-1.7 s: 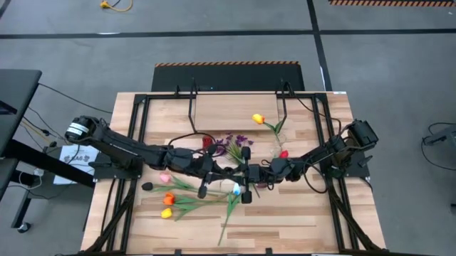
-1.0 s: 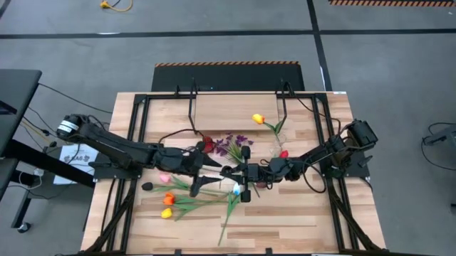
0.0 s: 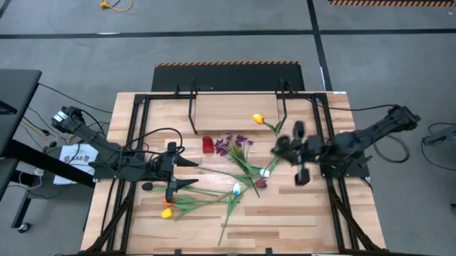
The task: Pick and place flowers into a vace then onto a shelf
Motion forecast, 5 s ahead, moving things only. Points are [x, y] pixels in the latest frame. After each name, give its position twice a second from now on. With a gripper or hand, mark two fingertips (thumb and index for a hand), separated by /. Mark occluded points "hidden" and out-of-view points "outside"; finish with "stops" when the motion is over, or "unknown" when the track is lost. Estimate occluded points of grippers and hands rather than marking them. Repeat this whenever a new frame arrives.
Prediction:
black tulip: [273, 157] [286, 133] [291, 123] [291, 123] [291, 124] [288, 127] [285, 131] [283, 137] [280, 137] [274, 133] [273, 133]
robot's right gripper: [271, 149]/[271, 149] [289, 118]/[289, 118] [292, 107]/[292, 107] [292, 105]/[292, 105] [290, 111]/[290, 110] [288, 113]/[291, 110] [287, 120]/[290, 117] [286, 127]/[290, 120] [286, 135]/[291, 124] [288, 144]/[292, 133] [284, 168]/[286, 156]

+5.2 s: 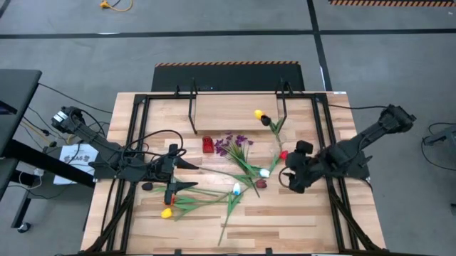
robot's right gripper: [283, 173]/[286, 161] [273, 185]/[276, 173] [263, 192]/[265, 180] [256, 191]/[257, 179] [254, 190]/[255, 179] [254, 187]/[255, 179] [255, 187]/[255, 181] [255, 187]/[255, 181] [254, 186]/[254, 180] [254, 184]/[254, 181] [250, 177]/[251, 175]

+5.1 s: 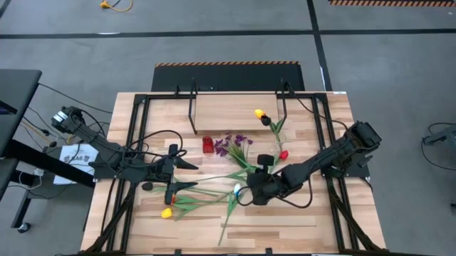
dark red tulip: [232, 176] [228, 174] [229, 179] [229, 183] [229, 183] [229, 183] [229, 183] [227, 182] [226, 178] [226, 173] [225, 168]
robot's left gripper: [199, 169]/[198, 183] [202, 172]/[201, 186] [215, 176]/[215, 189] [218, 178]/[218, 190] [217, 179]/[217, 191] [216, 186]/[216, 186] [217, 186]/[217, 186] [217, 186]/[217, 186] [217, 172]/[217, 172] [213, 153]/[213, 153] [213, 158]/[213, 158]
robot's right gripper: [250, 177]/[250, 176] [249, 173]/[250, 172] [245, 179]/[245, 178] [245, 182]/[245, 181] [244, 182]/[244, 180] [244, 182]/[244, 180] [244, 183]/[244, 180] [245, 187]/[244, 175] [244, 189]/[243, 174] [241, 198]/[242, 181] [246, 198]/[247, 182]

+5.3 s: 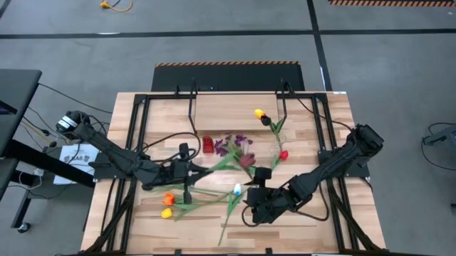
dark red tulip: [224, 164] [224, 179] [226, 181] [229, 182] [231, 181] [231, 179] [229, 178] [246, 168] [276, 152] [292, 140] [304, 129]
robot's left gripper: [214, 172]/[214, 172] [214, 182]/[214, 182] [217, 184]/[217, 184] [221, 184]/[221, 184] [221, 183]/[221, 183] [221, 183]/[221, 183] [221, 180]/[220, 191] [220, 182]/[219, 196] stops
robot's right gripper: [243, 200]/[244, 185] [242, 192]/[241, 175] [246, 194]/[242, 176] [239, 200]/[235, 181] [237, 196]/[233, 181] [233, 181]/[233, 180] [231, 180]/[231, 180] [245, 165]/[245, 165] [283, 147]/[283, 147] [301, 128]/[301, 128] [310, 122]/[310, 122]

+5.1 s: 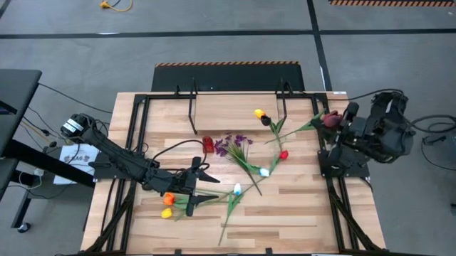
dark red tulip: [306, 127] [301, 130] [300, 128] [303, 121] [301, 118] [296, 122] [286, 130] [276, 134] [271, 134] stops
robot's left gripper: [220, 182]/[219, 196] [220, 182]/[219, 196] [220, 182]/[219, 196] [220, 182]/[219, 196] [220, 182]/[218, 196] [220, 182]/[218, 196] [219, 183]/[218, 196] [219, 183]/[218, 196] [219, 183]/[217, 196] [213, 198]/[210, 212] [202, 212]/[198, 227]
robot's right gripper: [311, 122]/[311, 122] [301, 124]/[301, 124] [301, 118]/[301, 118] [305, 110]/[305, 110] [301, 109]/[301, 109] [297, 112]/[298, 111] [293, 122]/[297, 115] [291, 130]/[297, 118] [294, 148]/[298, 137] [291, 171]/[292, 162] [273, 188]/[276, 180]

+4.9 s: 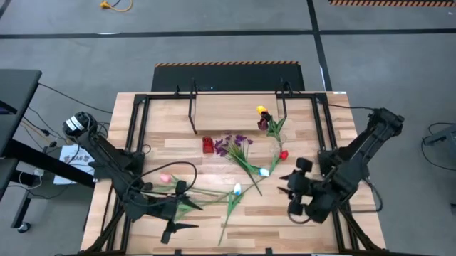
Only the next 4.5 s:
pink tulip: [190, 186] [190, 186] [190, 186] [190, 186] [190, 186] [189, 186] [188, 184] [189, 181] [188, 179] [187, 165]
hand on the left: outside outside outside outside outside outside outside outside [397, 130]/[399, 138] [370, 86]/[372, 94]
robot's left gripper: [203, 211]/[199, 226] [199, 207]/[195, 222] [182, 195]/[173, 209] [174, 185]/[166, 197] [177, 186]/[169, 198] stops
robot's right gripper: [278, 187]/[279, 179] [251, 202]/[253, 194] [234, 206]/[235, 199] [224, 199]/[225, 192] [221, 196]/[221, 190] [223, 196]/[224, 190] [222, 194]/[223, 189] [222, 190]/[223, 188] [221, 189]/[221, 189] [219, 181]/[219, 181]

